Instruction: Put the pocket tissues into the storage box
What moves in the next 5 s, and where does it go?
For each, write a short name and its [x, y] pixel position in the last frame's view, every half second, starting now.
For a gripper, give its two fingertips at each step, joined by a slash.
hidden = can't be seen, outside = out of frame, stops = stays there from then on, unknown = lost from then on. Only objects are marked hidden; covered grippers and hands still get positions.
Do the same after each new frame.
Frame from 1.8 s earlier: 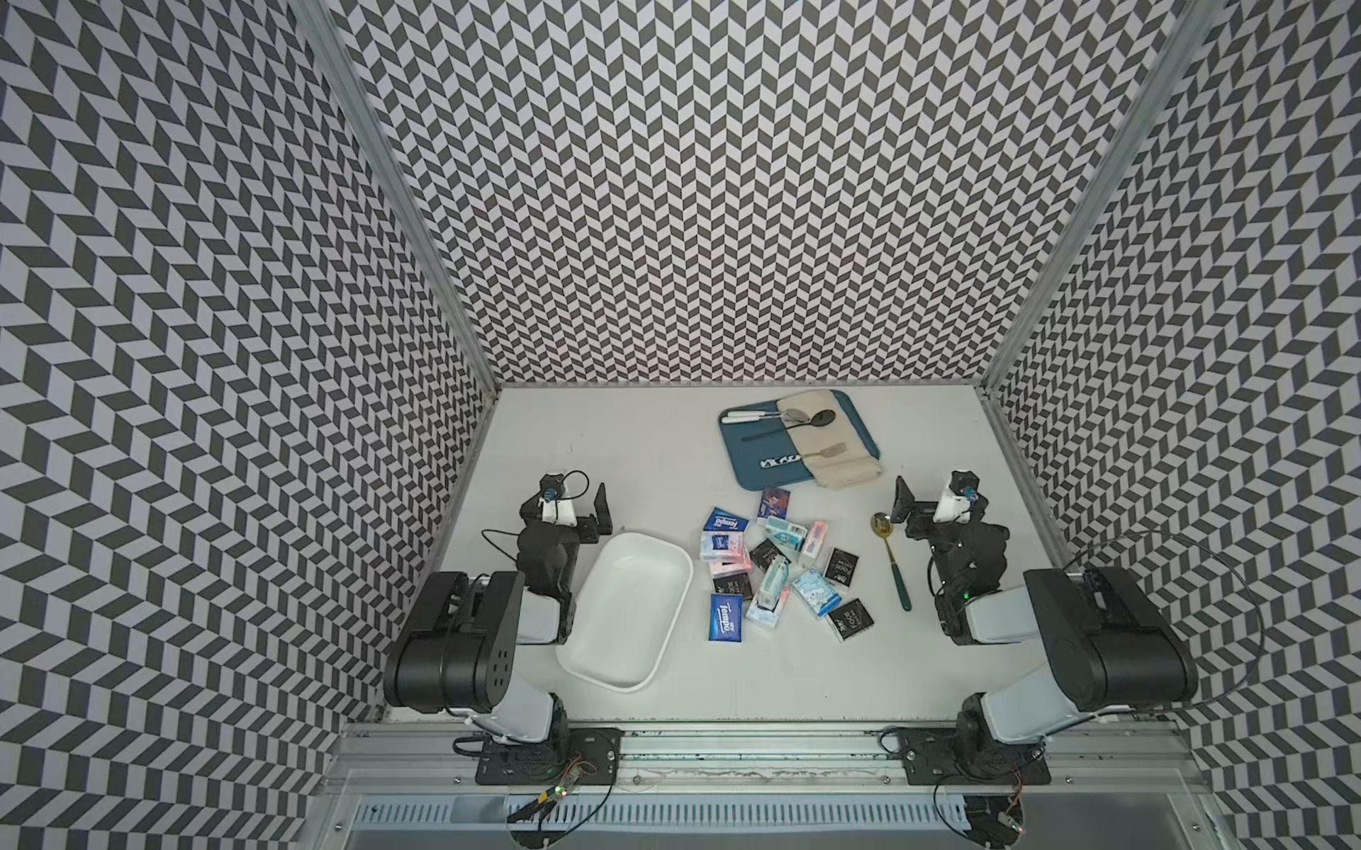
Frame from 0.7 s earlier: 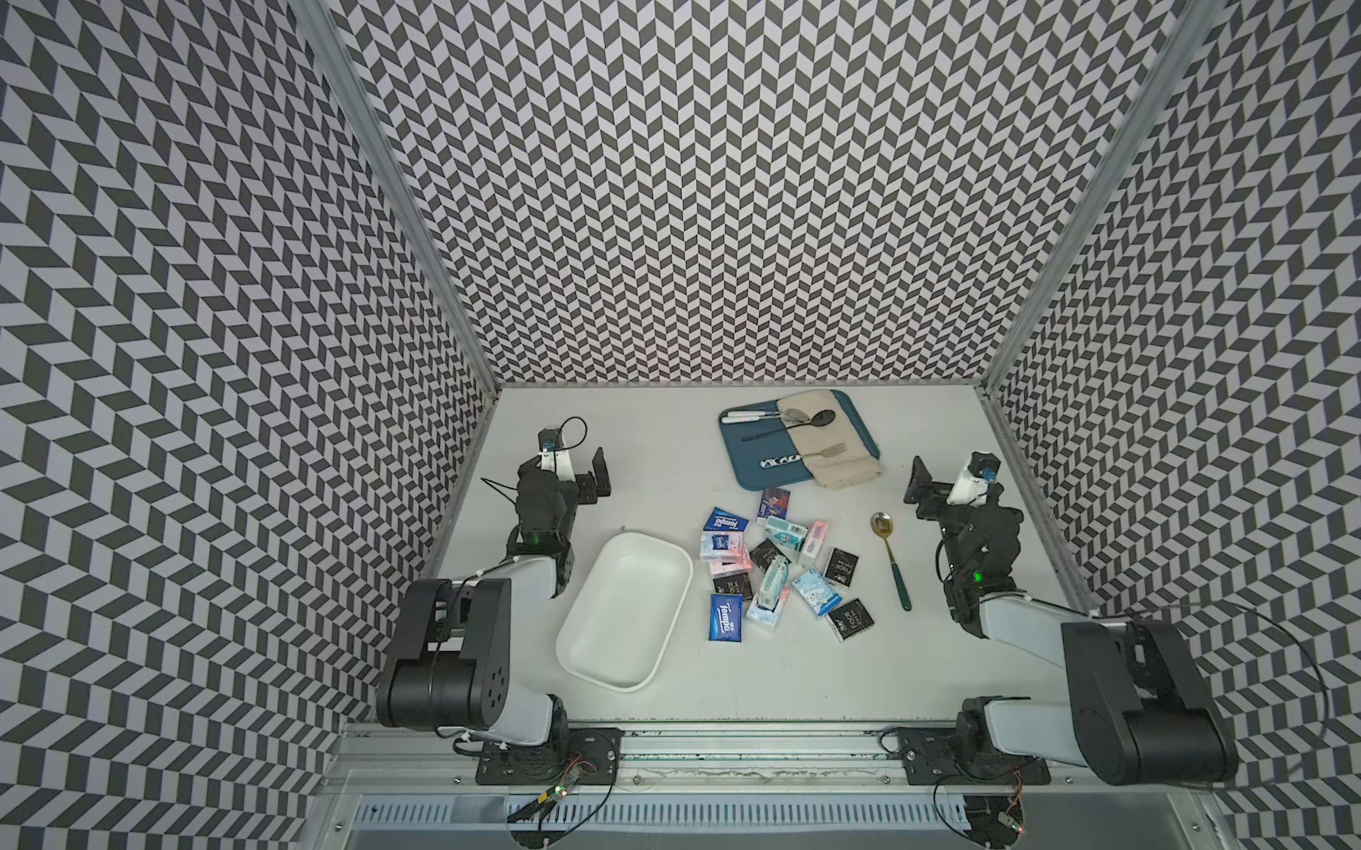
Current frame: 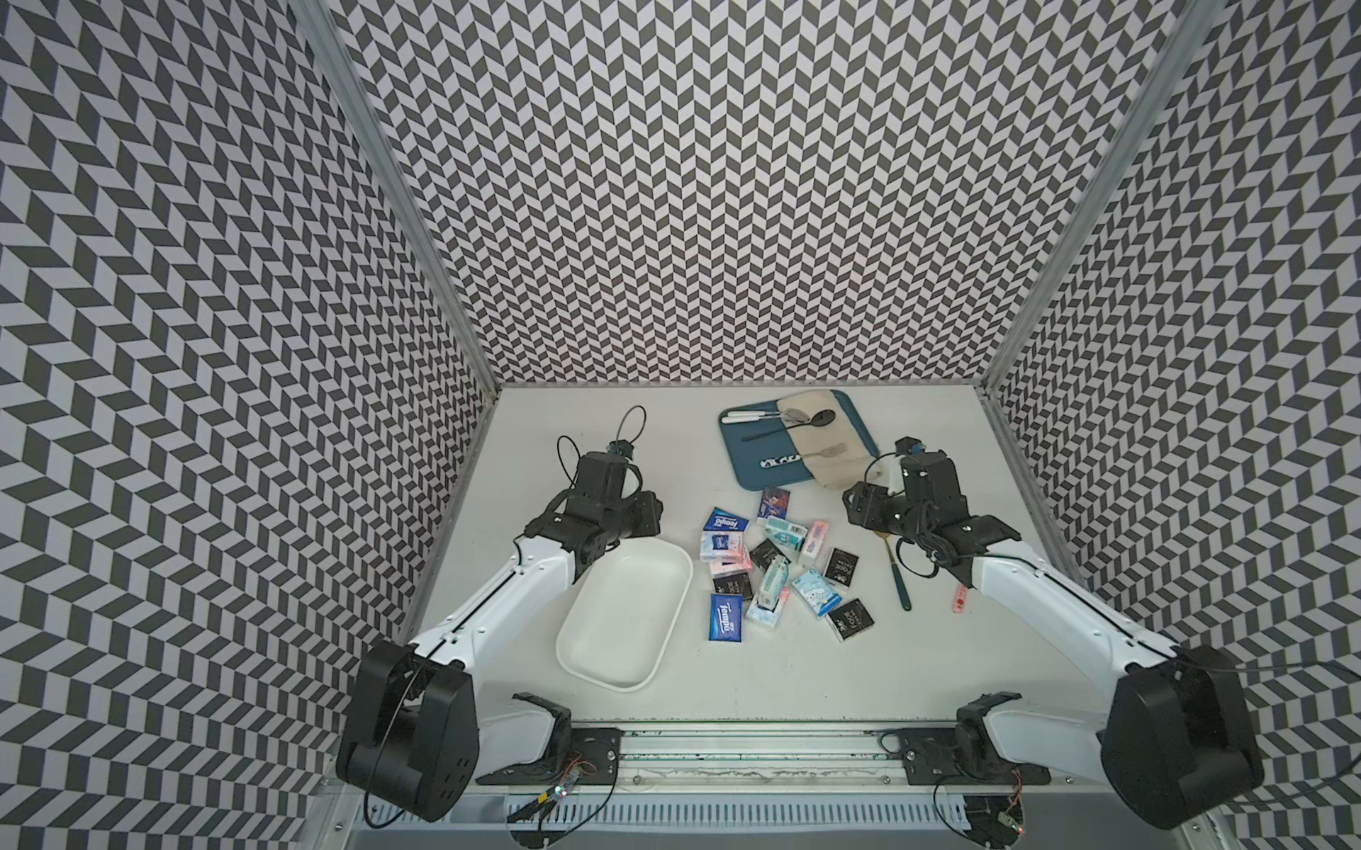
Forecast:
white storage box: [627, 610] [627, 610] [653, 578] [653, 578] [653, 578] [660, 582] [667, 589] stops
pink tissue pack: [721, 544] [721, 544] [734, 535] [734, 535] [734, 535] [735, 537] [736, 538] [731, 534] [729, 526] [691, 554] [653, 570]
robot's left gripper: [648, 507]/[660, 506] [679, 564]/[680, 564] [702, 515]/[703, 514] [662, 489]/[665, 487] [614, 502]/[640, 489] [618, 555]/[643, 538] [623, 569]/[646, 551] [606, 550]/[630, 531] [598, 524]/[621, 505] [599, 522]/[623, 505] [600, 534]/[624, 516]
robot's right gripper: [845, 495]/[881, 503] [843, 495]/[878, 502] [824, 509]/[857, 513] [758, 531]/[788, 524] [715, 530]/[741, 513] [723, 557]/[749, 541] [726, 554]/[746, 545] [729, 547]/[738, 545] [746, 522]/[750, 522] [683, 560]/[687, 560] [660, 565]/[664, 567]

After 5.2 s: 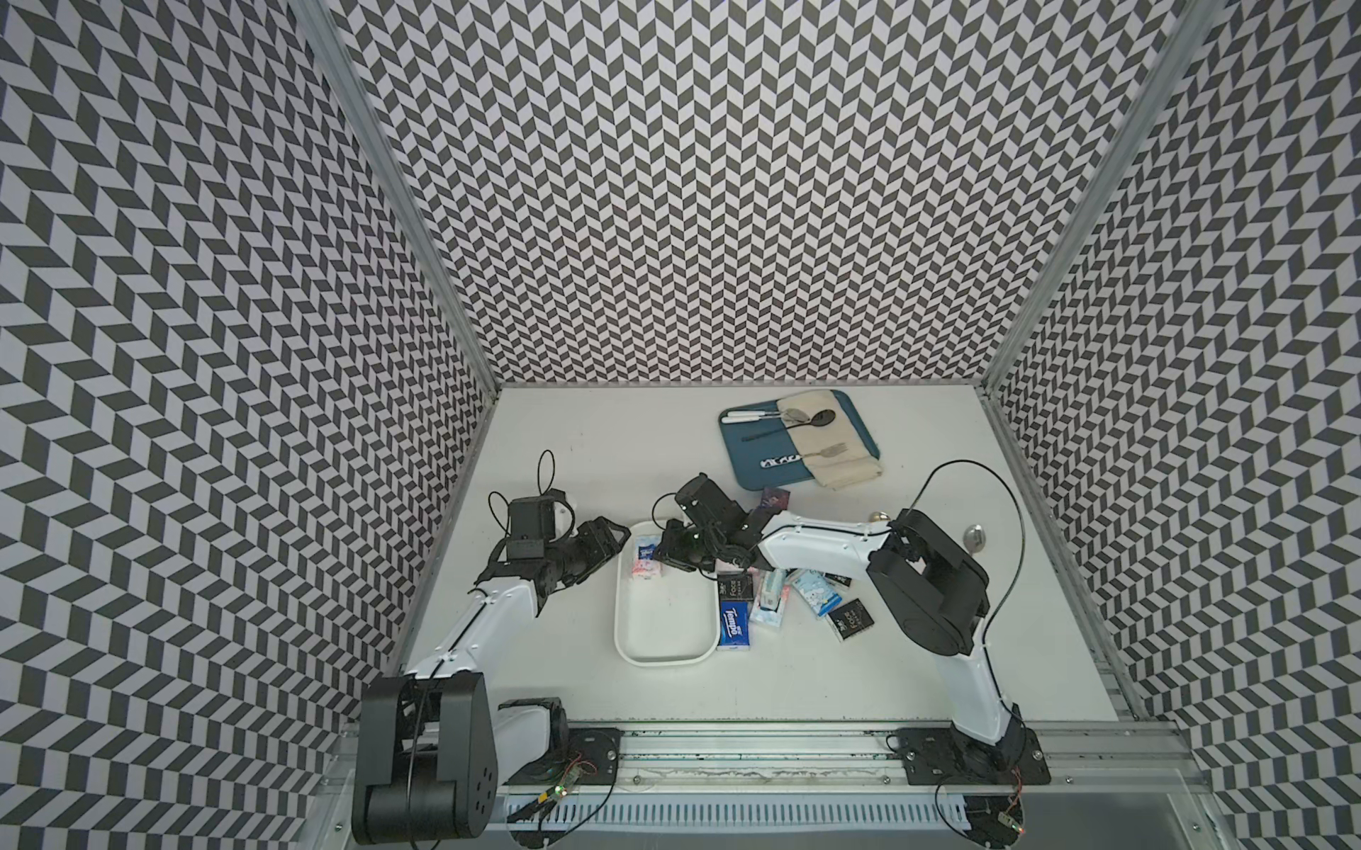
dark blue tissue pack: hidden hidden hidden [727, 525] [727, 526] [729, 526] [733, 524] [735, 515] [697, 511] [667, 524] [666, 530]
robot's left gripper: [605, 551]/[628, 532] [607, 552]/[630, 533] [590, 526]/[613, 505] [591, 529]/[621, 498] [590, 522]/[620, 492] [592, 527]/[622, 497] [593, 528]/[623, 497] [594, 532]/[623, 501] stops
robot's right gripper: [654, 555]/[657, 556] [635, 538]/[648, 542] [636, 518]/[658, 518] [710, 492]/[733, 481] [719, 514]/[741, 497] [723, 526]/[741, 511] [728, 518]/[732, 516] [748, 506]/[751, 507] [697, 515]/[699, 516] [677, 514]/[678, 515] [677, 526]/[678, 527]

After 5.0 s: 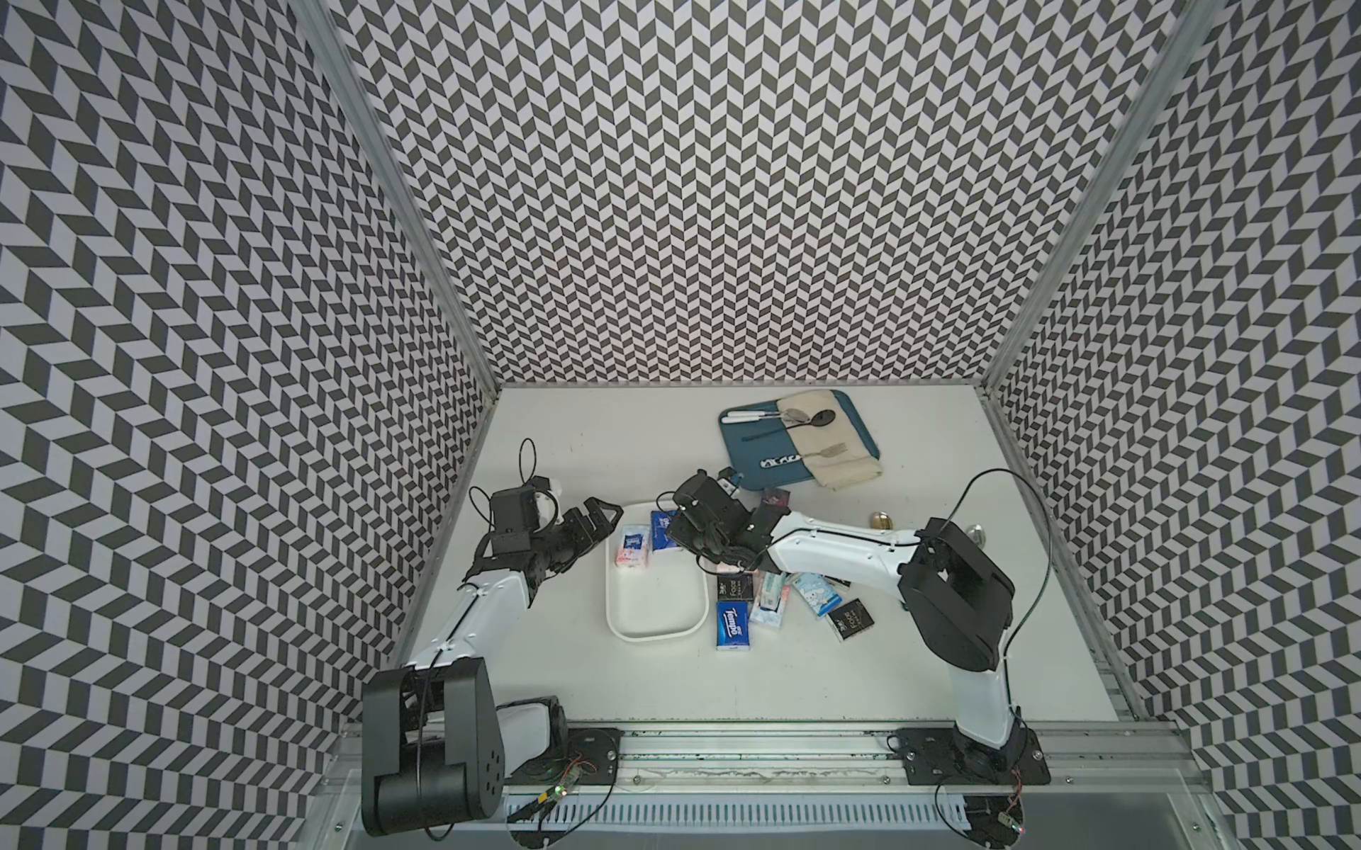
teal and white tissue pack: [774, 580] [774, 580] [774, 580] [774, 580] [774, 580] [774, 577] [765, 556] [725, 528] [657, 572] [654, 589] [637, 581]
robot's right gripper: [677, 526]/[678, 526] [674, 535]/[675, 536] [659, 527]/[674, 535] [671, 491]/[701, 497] [760, 557]/[798, 559] [766, 582]/[797, 586] [786, 575]/[797, 577] [714, 527]/[723, 528] [652, 579]/[659, 580] [649, 594]/[658, 598] [632, 575]/[646, 586]

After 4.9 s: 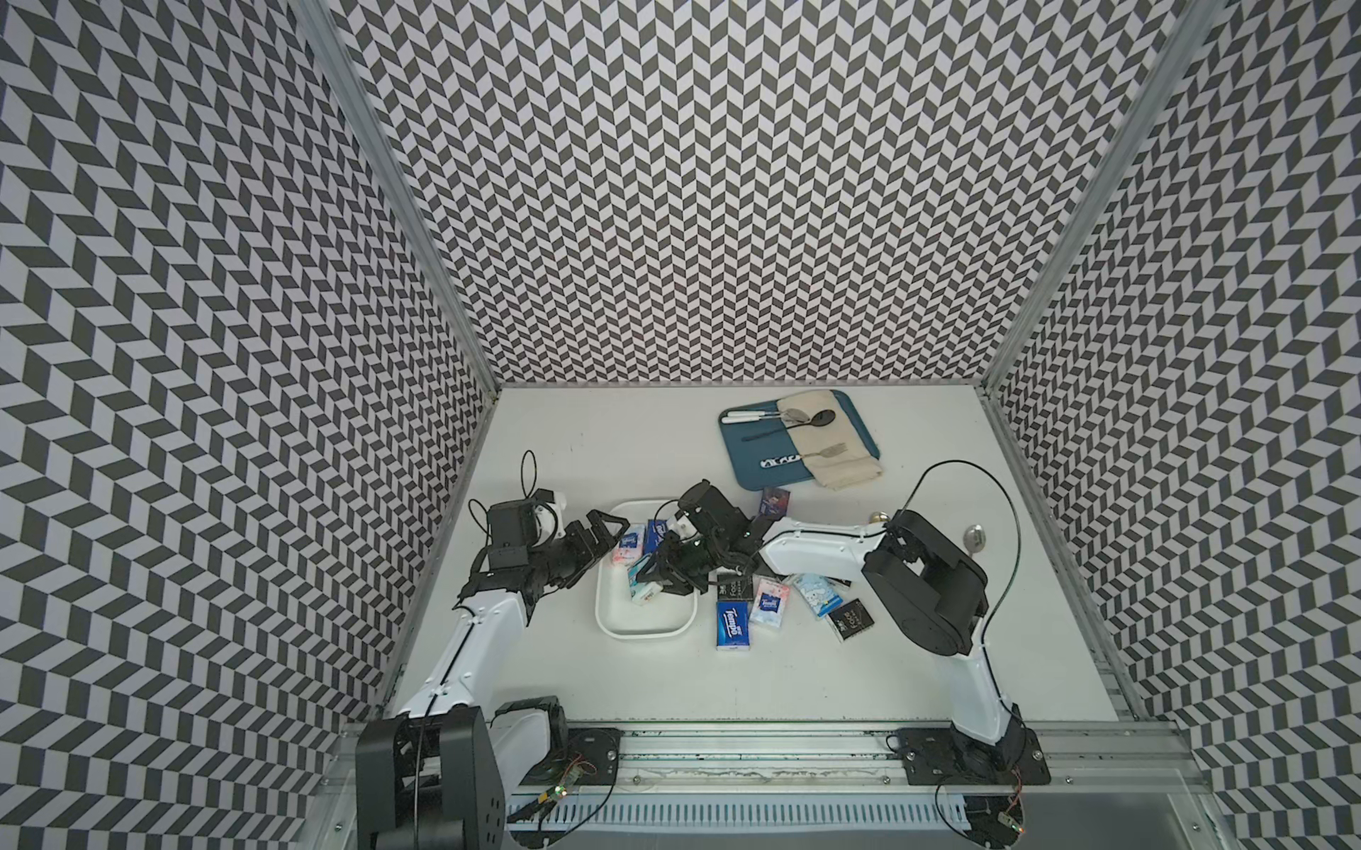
white storage box: [646, 567] [646, 567] [646, 567] [646, 567] [645, 567] [644, 567] [644, 567] [646, 567] [678, 544] stops
pink tissue pack: [627, 544] [627, 544] [627, 544] [627, 544] [627, 544] [627, 544] [627, 544] [627, 544] [649, 542] stops
dark blue tissue pack: [657, 538] [657, 538] [657, 538] hidden hidden [657, 538] [657, 538] [659, 538] [674, 518] stops
robot's left gripper: [597, 552]/[627, 523] [597, 552]/[626, 523] [597, 556]/[627, 526] [575, 550]/[606, 517] [562, 543]/[590, 506] [573, 548]/[600, 513] [586, 563]/[616, 531] [590, 564]/[620, 532] [590, 564]/[620, 532] [598, 564]/[628, 533] [619, 545]/[649, 518]
robot's right gripper: [636, 579]/[647, 587] [624, 559]/[648, 576] [637, 525]/[658, 530] [618, 571]/[629, 570] [605, 586]/[616, 585] [623, 545]/[647, 543] [683, 554]/[709, 550] [688, 550]/[696, 549] [712, 516]/[716, 516] [719, 507]/[739, 504] [766, 519]/[797, 504]

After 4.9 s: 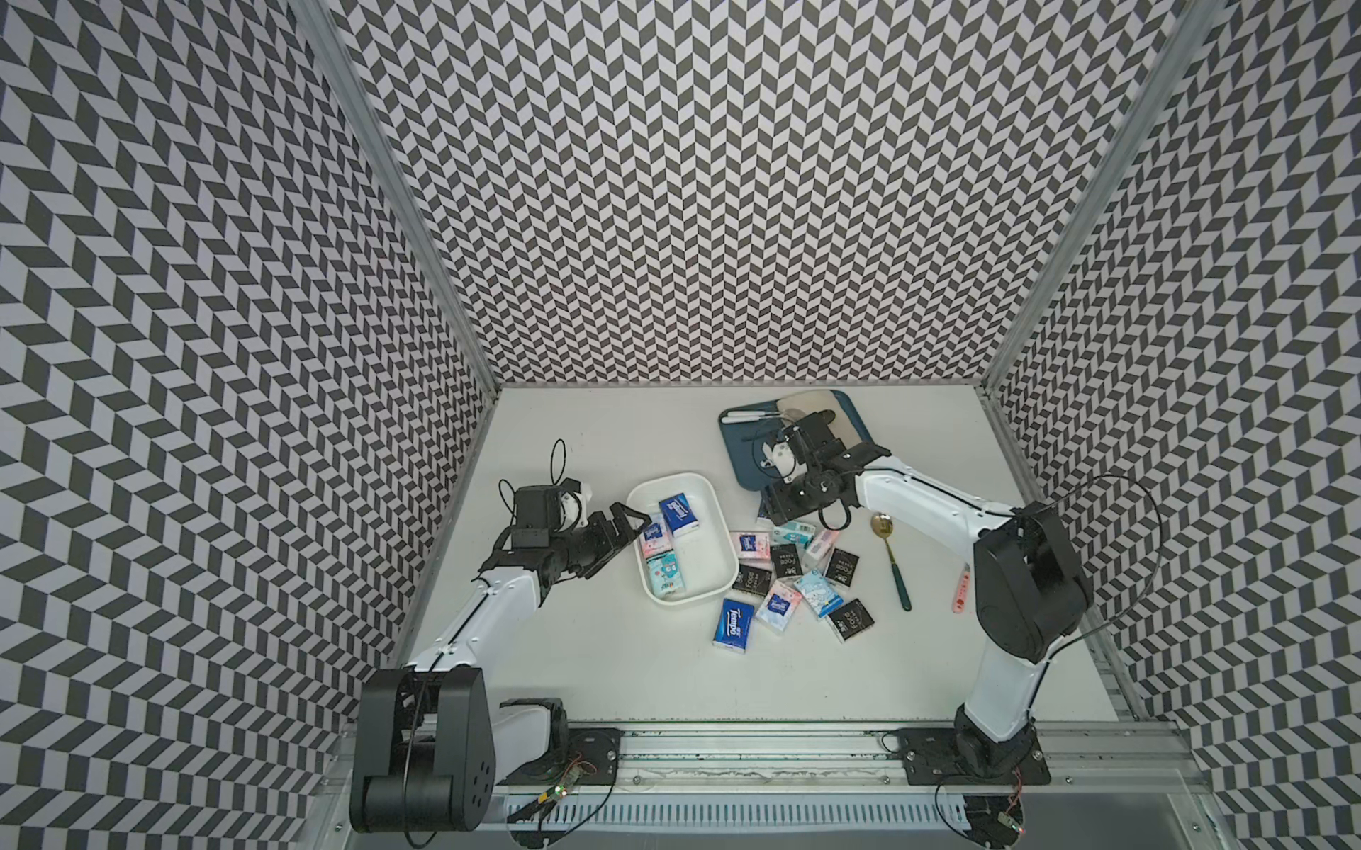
teal and white tissue pack: [793, 533] [801, 538] [806, 542] [810, 508] [749, 523] [704, 546] stops
robot's right gripper: [762, 511]/[793, 498] [775, 531]/[804, 513] [787, 530]/[796, 525] [791, 496]/[800, 492] [736, 504]/[745, 502] [691, 530]/[700, 529] [683, 547]/[692, 546] [671, 534]/[696, 534] [665, 517]/[693, 515] [671, 533]/[700, 530] [662, 549]/[691, 545]

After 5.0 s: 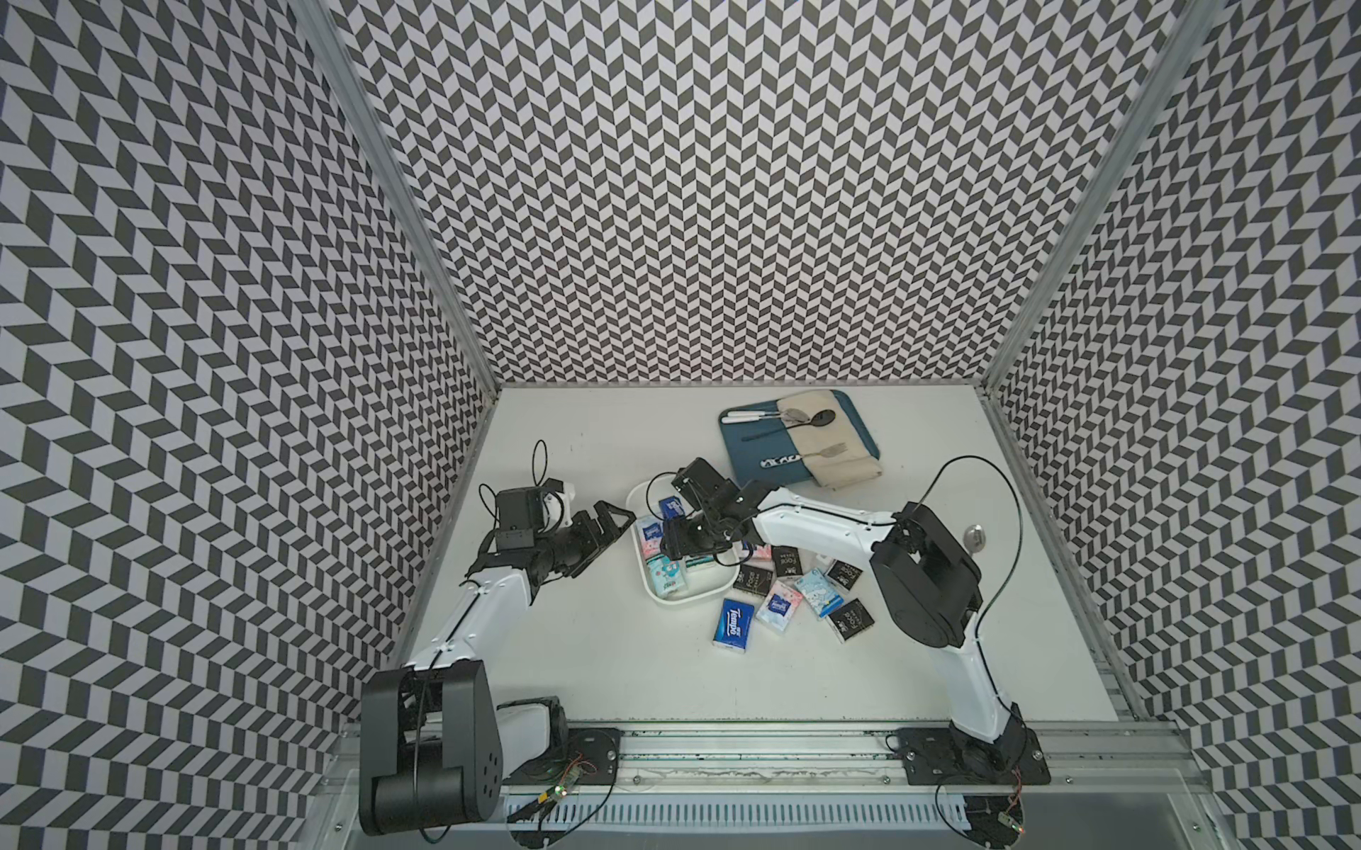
dark purple tissue pack: hidden hidden hidden [774, 504] [774, 501] [761, 484] [717, 481] [671, 509] [655, 520] stops
robot's right gripper: [661, 549]/[689, 545] [666, 533]/[695, 530] [758, 482]/[797, 482] [761, 503]/[799, 498] [768, 506]/[786, 504] [764, 491]/[774, 491] [709, 491]/[717, 491] [658, 529]/[666, 530] [637, 528]/[656, 531] [648, 525]/[669, 526] [650, 516]/[661, 517]

